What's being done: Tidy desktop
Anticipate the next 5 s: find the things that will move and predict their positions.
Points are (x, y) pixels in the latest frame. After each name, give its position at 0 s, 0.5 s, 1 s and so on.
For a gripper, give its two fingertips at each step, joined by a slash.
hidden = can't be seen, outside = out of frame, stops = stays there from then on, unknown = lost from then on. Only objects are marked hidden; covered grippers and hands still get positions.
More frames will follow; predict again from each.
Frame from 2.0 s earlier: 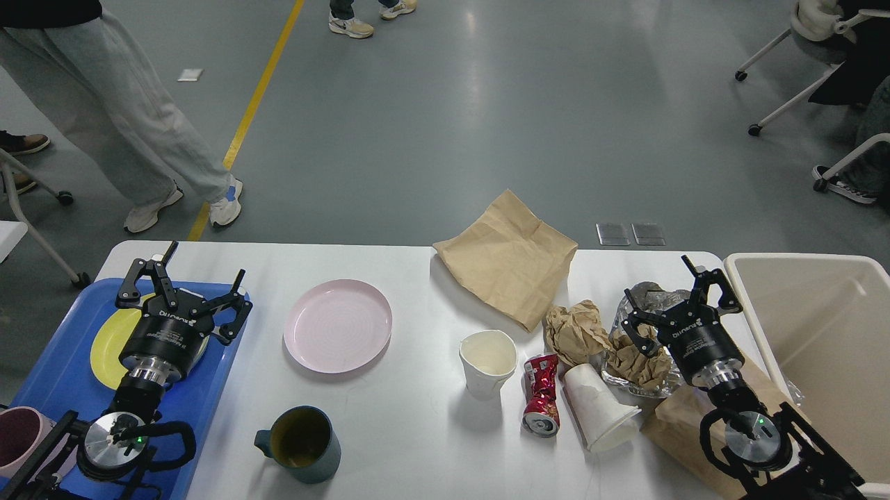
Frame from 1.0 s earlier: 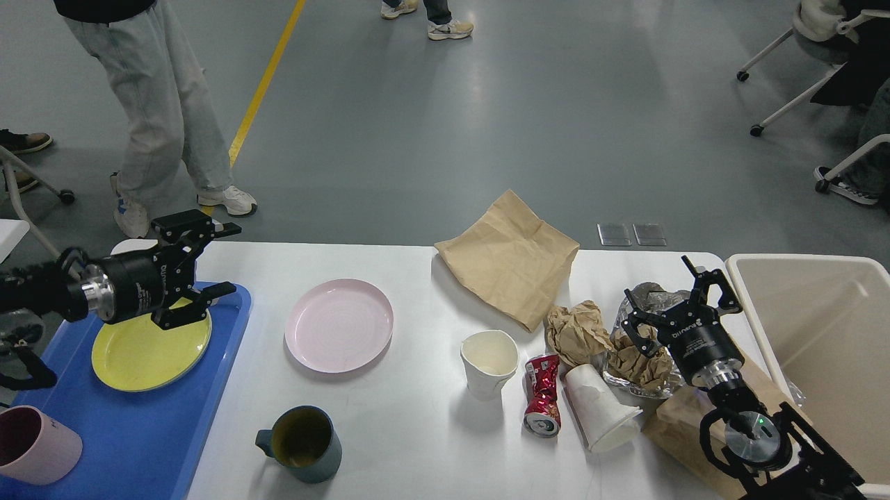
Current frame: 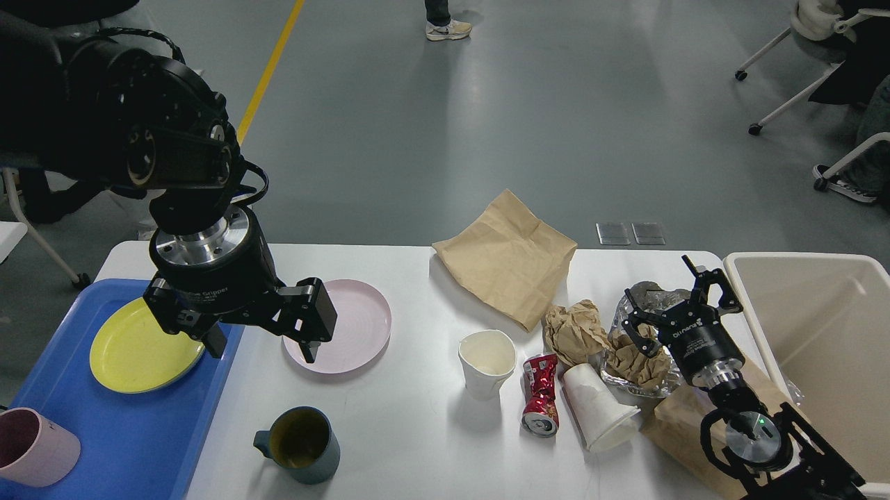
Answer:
dark teal mug: (302, 444) (302, 444) (302, 444) (302, 444) (302, 459) (276, 436) (235, 395) (192, 361) (131, 406) (123, 440) (131, 454)
robot's left gripper: (310, 350)/(227, 346) (292, 355)/(211, 362) (306, 434)/(248, 451) (311, 460)/(272, 479) (281, 481)/(281, 481) (265, 471)/(265, 471) (226, 349)/(226, 349) (153, 374)/(153, 374) (91, 419)/(91, 419) (109, 446)/(88, 451) (142, 437)/(78, 459)

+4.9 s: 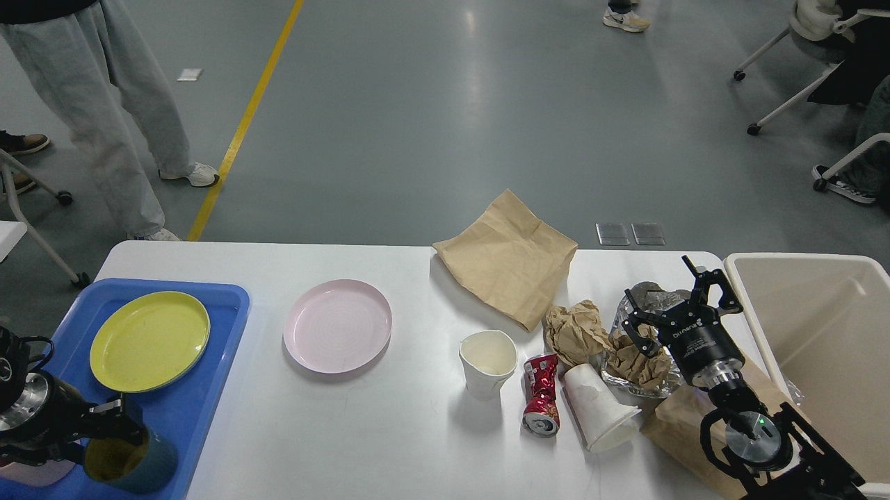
pink plate: (338, 326) (338, 326) (338, 326) (338, 326) (338, 326) (338, 326) (338, 326) (338, 326) (337, 329) (343, 315) (344, 285)
robot's left gripper: (142, 436)/(79, 459) (131, 436)/(63, 456) (173, 315)/(86, 324) (279, 287)/(194, 298) (294, 319)/(226, 332) (288, 334)/(248, 371) (312, 334)/(282, 376) (311, 347)/(294, 368) (307, 372)/(307, 372) (314, 367)/(314, 367) (305, 331)/(305, 331)

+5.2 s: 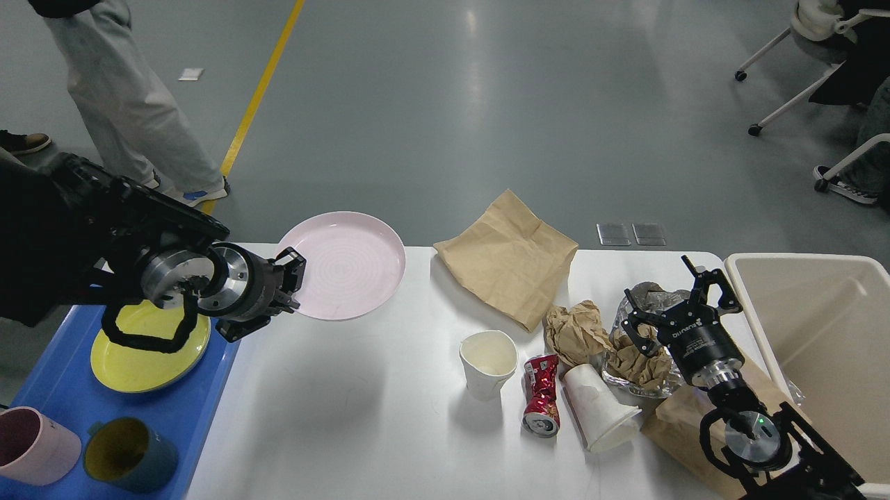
pink plate: (342, 265) (229, 268) (141, 311) (142, 332) (149, 340) stops
robot's left gripper: (292, 305)/(292, 305) (184, 305)/(184, 305) (87, 360)/(87, 360) (106, 370)/(100, 377) (122, 337)/(86, 387) (117, 181)/(158, 229) (130, 194)/(195, 209) (142, 198)/(207, 211) (161, 216)/(223, 229) (167, 212)/(230, 229) (171, 216)/(233, 232)

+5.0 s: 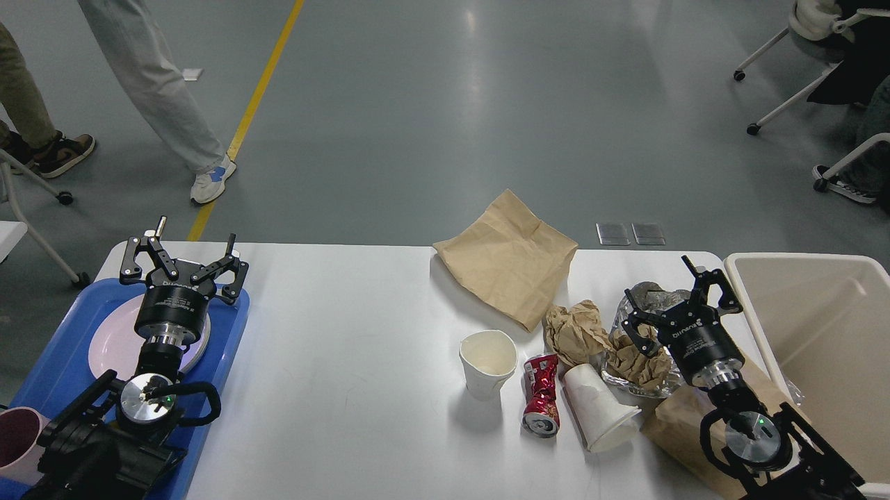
robot's right gripper: (678, 252)/(627, 283) (678, 252)/(627, 283) (695, 254)/(643, 285) (689, 255)/(638, 287) (690, 243)/(638, 276) (686, 206)/(656, 256) (676, 215)/(724, 244) (718, 323)/(801, 314) (694, 342)/(765, 327) (683, 422)/(746, 405) (663, 449)/(714, 427)

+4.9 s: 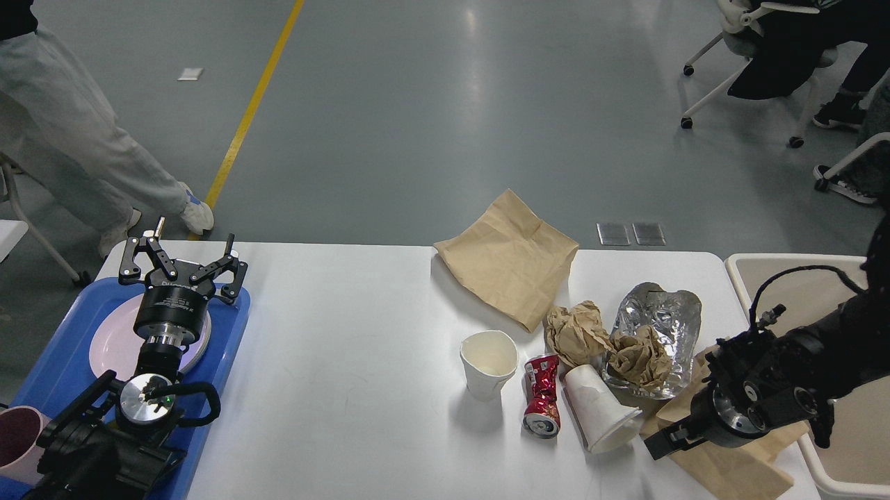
brown paper bag: (727, 421) (726, 425) (727, 435) (748, 436) (808, 416) (840, 364) (868, 340) (864, 389) (853, 414) (826, 427) (827, 434)
robot's right gripper: (661, 452)/(712, 430) (684, 450)/(710, 439) (715, 466)/(715, 466) (725, 467)/(725, 467) (804, 416)/(804, 416) (851, 355)/(851, 355) (882, 348)/(882, 348) (868, 392)/(868, 392) (853, 422)/(868, 429) (827, 406)/outside (850, 343)/outside

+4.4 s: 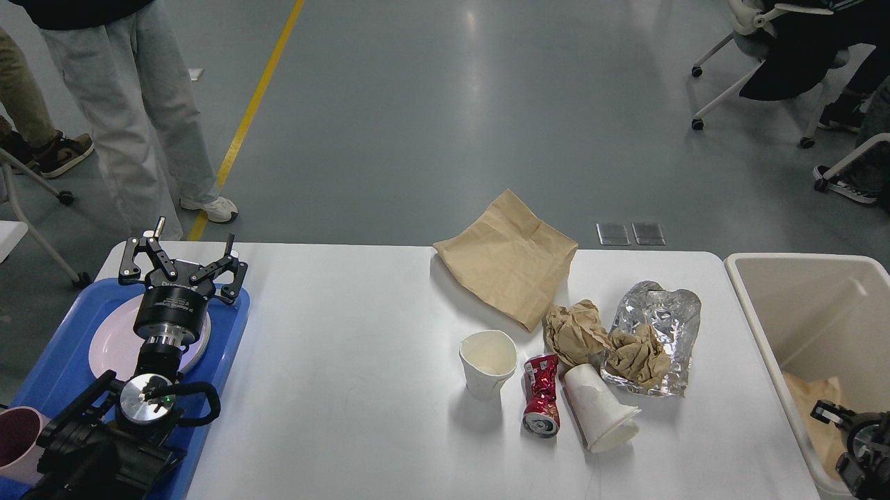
brown paper bag: (826, 425) (827, 433) (827, 441) (827, 443) (827, 443) (827, 443) hidden hidden hidden hidden hidden
robot's right gripper: (829, 409)/outside (857, 355)/outside (775, 278)/(863, 259) (669, 268)/(753, 247) (611, 229)/(683, 212) (564, 230)/(615, 242) (543, 264)/(584, 292) (531, 255)/(570, 281) (528, 267)/(562, 289) (535, 280)/(558, 296) (546, 289)/(546, 289)

